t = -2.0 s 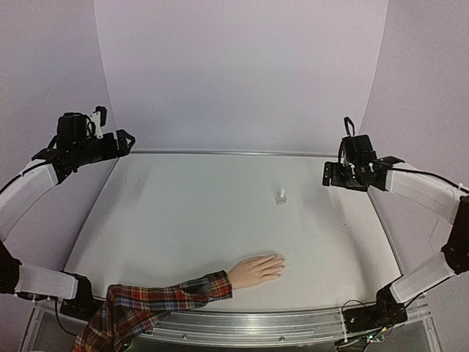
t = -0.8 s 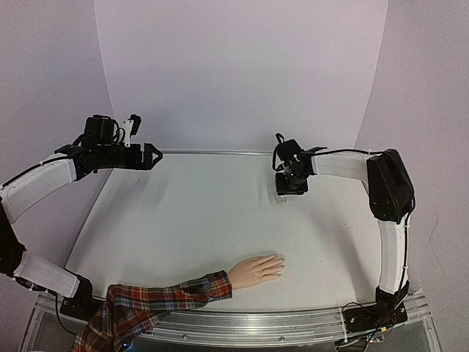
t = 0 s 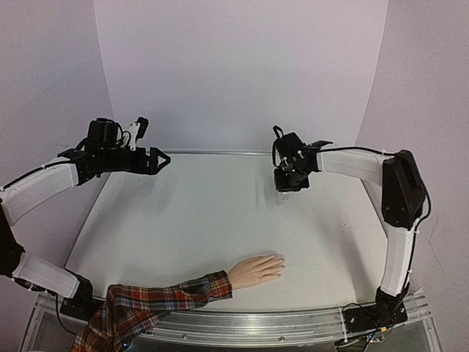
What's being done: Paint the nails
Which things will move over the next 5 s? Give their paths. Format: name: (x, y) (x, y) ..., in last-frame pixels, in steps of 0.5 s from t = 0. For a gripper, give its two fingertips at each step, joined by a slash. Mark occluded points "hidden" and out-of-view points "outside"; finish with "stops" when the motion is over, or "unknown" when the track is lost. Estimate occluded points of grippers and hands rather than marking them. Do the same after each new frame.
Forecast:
clear glass nail polish bottle: (283, 196) (252, 193) (231, 184) (224, 186) (218, 188) (216, 188) (218, 186) (222, 184) (233, 199) (229, 176) (225, 166)
white cap with brush: hidden hidden hidden hidden hidden hidden hidden hidden (241, 190) (232, 164) (227, 153)
left gripper: (170, 161)/(170, 158) (221, 180)/(221, 177) (223, 193)/(216, 181) (224, 195)/(217, 184) (224, 193)/(217, 183) (224, 194)/(217, 182) (225, 189)/(218, 181) (231, 186)/(222, 179) (236, 201)/(232, 194) (233, 178)/(228, 172) (231, 168)/(224, 162)
right gripper: (279, 189)/(286, 188) (253, 187)/(258, 185) (233, 177)/(238, 174) (226, 179)/(230, 176) (220, 181)/(225, 178) (218, 180)/(223, 178) (219, 178)/(224, 175) (222, 175)/(226, 172) (231, 190)/(229, 186) (235, 178)/(235, 174) (222, 152)/(226, 149)

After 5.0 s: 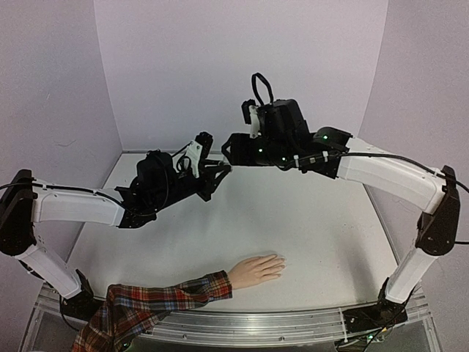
clear glass nail polish bottle: (225, 166) (226, 171) (228, 193) (226, 170) (226, 170) (227, 172) (229, 190) (228, 166) (225, 165) (223, 164) (224, 187)
white cap with brush: (227, 153) hidden (228, 178) (227, 158) hidden hidden (228, 175) (229, 154) hidden hidden (225, 175)
left gripper: (231, 168)/(224, 162) (232, 173)/(225, 167) (227, 194)/(226, 188) (230, 171)/(224, 166) (233, 171)/(226, 165) (233, 174)/(226, 167) (228, 191)/(226, 185) (231, 168)/(226, 162) (231, 166)/(223, 159) (228, 165)/(222, 158) (224, 189)/(222, 182)
right gripper: (222, 152)/(226, 149) (223, 159)/(227, 155) (224, 178)/(225, 173) (228, 159)/(229, 156) (224, 156)/(227, 152) (223, 160)/(227, 157) (224, 177)/(224, 172) (236, 168)/(237, 165) (228, 154)/(231, 151) (225, 152)/(228, 149) (221, 174)/(223, 169)

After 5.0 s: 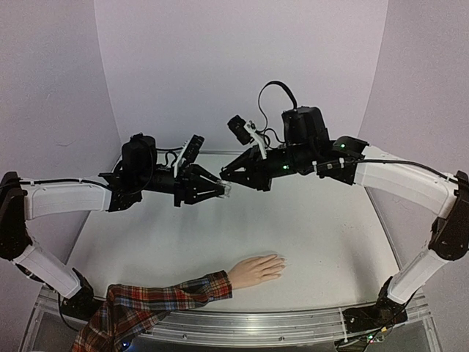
clear glass nail polish bottle: (224, 189) (225, 170) (224, 167) (225, 169) (228, 176) (229, 168) (228, 167) (232, 176) (230, 178) (226, 162) (228, 165)
white cap with brush: (225, 175) (227, 158) hidden hidden (230, 164) (234, 157) hidden hidden (234, 165) (232, 152) hidden
left gripper: (224, 191)/(222, 184) (228, 172)/(224, 166) (229, 170)/(224, 163) (230, 171)/(224, 164) (230, 177)/(226, 171) (235, 169)/(228, 163) (233, 169)/(227, 161) (236, 178)/(230, 171) (233, 179)/(228, 173) (232, 164)/(225, 157) (234, 167)/(226, 160)
right gripper: (221, 176)/(223, 171) (231, 173)/(232, 169) (226, 161)/(230, 157) (225, 163)/(229, 159) (227, 185)/(229, 179) (230, 161)/(234, 157) (228, 156)/(233, 153) (228, 167)/(232, 163) (230, 175)/(231, 170) (225, 152)/(230, 149) (225, 154)/(230, 151)

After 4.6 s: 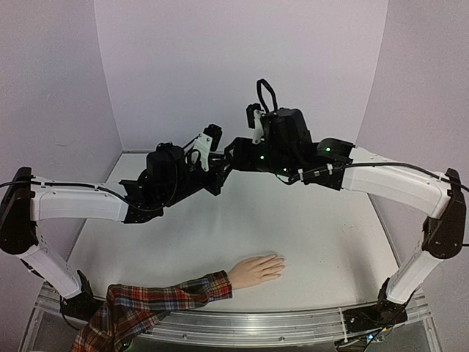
clear glass nail polish bottle: (226, 161) (228, 166) (230, 171) (226, 182) (227, 168) (228, 170) (226, 171) (222, 164) (226, 166) (227, 168) (226, 177)
white cap with brush: (231, 151) hidden hidden (228, 167) (231, 155) (231, 157) (228, 158) (224, 150) (232, 154) (231, 155) (230, 164)
left gripper: (232, 164)/(224, 156) (234, 168)/(227, 160) (235, 173)/(228, 166) (227, 184)/(225, 177) (230, 170)/(225, 164) (230, 172)/(225, 165) (228, 173)/(224, 167) (224, 166)/(220, 160) (230, 168)/(223, 161) (230, 170)/(224, 164) (228, 179)/(224, 172)
right gripper: (224, 151)/(229, 148) (225, 154)/(230, 151) (226, 160)/(230, 156) (225, 183)/(225, 177) (225, 161)/(228, 157) (225, 156)/(228, 153) (226, 163)/(228, 159) (232, 171)/(232, 167) (224, 156)/(227, 153) (223, 156)/(226, 153) (223, 170)/(226, 166)

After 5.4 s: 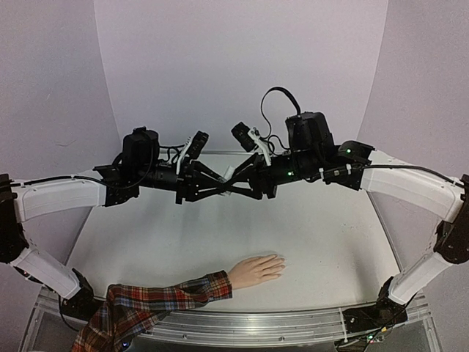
clear glass nail polish bottle: (224, 186) (222, 172) (218, 169) (218, 169) (217, 169) (217, 173) (219, 189) (218, 198) (219, 196) (219, 195) (217, 189)
white cap with brush: (229, 173) (227, 160) (222, 156) (223, 156) (223, 157) (223, 160) (223, 175) (224, 181) (227, 180) (230, 180) (248, 186)
left gripper: (225, 188)/(223, 181) (226, 174)/(221, 167) (222, 170)/(216, 163) (223, 171)/(216, 163) (224, 171)/(216, 164) (224, 175)/(216, 168) (221, 192)/(217, 184) (219, 202)/(217, 192) (220, 200)/(218, 191) (220, 198)/(218, 190) (218, 192)/(215, 184)
right gripper: (224, 187)/(226, 181) (227, 182)/(227, 178) (228, 181)/(227, 178) (223, 168)/(223, 164) (219, 163)/(221, 159) (216, 162)/(219, 158) (217, 177)/(219, 172) (219, 183)/(219, 177) (223, 180)/(224, 175) (225, 181)/(226, 175) (244, 187)/(245, 180)

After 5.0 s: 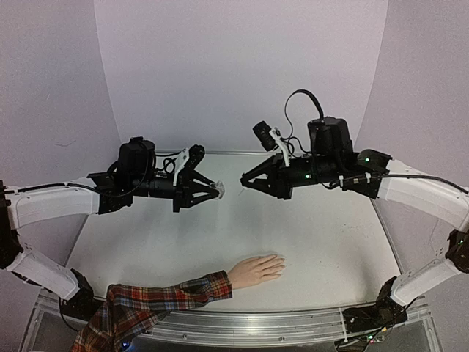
clear glass nail polish bottle: (218, 191) (204, 166) (202, 161) stops
white cap with brush: (245, 183) (287, 234) (287, 258) (285, 261) (284, 263) (284, 265) (282, 267) (283, 264) (284, 261) (283, 266) (283, 266)
left gripper: (219, 194)/(216, 186) (207, 169)/(202, 162) (206, 163)/(200, 157) stops
right gripper: (242, 183)/(243, 177) (281, 233)/(281, 229) (282, 258)/(282, 253) (280, 261)/(281, 257) (279, 264)/(280, 259) (279, 266)/(279, 262) (277, 267)/(279, 262) (278, 264)/(279, 260) (279, 261)/(280, 257) (278, 267)/(279, 263) (278, 267)/(279, 263)

